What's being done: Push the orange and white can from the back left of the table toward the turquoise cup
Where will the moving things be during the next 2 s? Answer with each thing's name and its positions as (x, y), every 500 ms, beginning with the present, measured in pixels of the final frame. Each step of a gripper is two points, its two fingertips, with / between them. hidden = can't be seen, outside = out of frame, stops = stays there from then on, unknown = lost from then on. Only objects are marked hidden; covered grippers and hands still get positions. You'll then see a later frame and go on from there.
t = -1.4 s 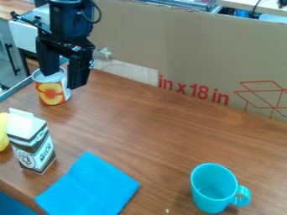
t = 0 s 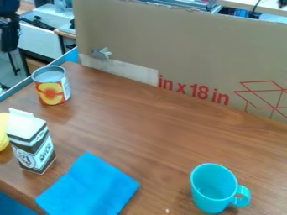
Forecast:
orange and white can: (52, 86) (52, 86) (54, 86) (83, 96) (131, 115)
black robot gripper: (0, 43)/(9, 51) (6, 58)/(20, 67) (15, 70)/(32, 80) (51, 80)/(67, 90) (101, 98)/(117, 107)

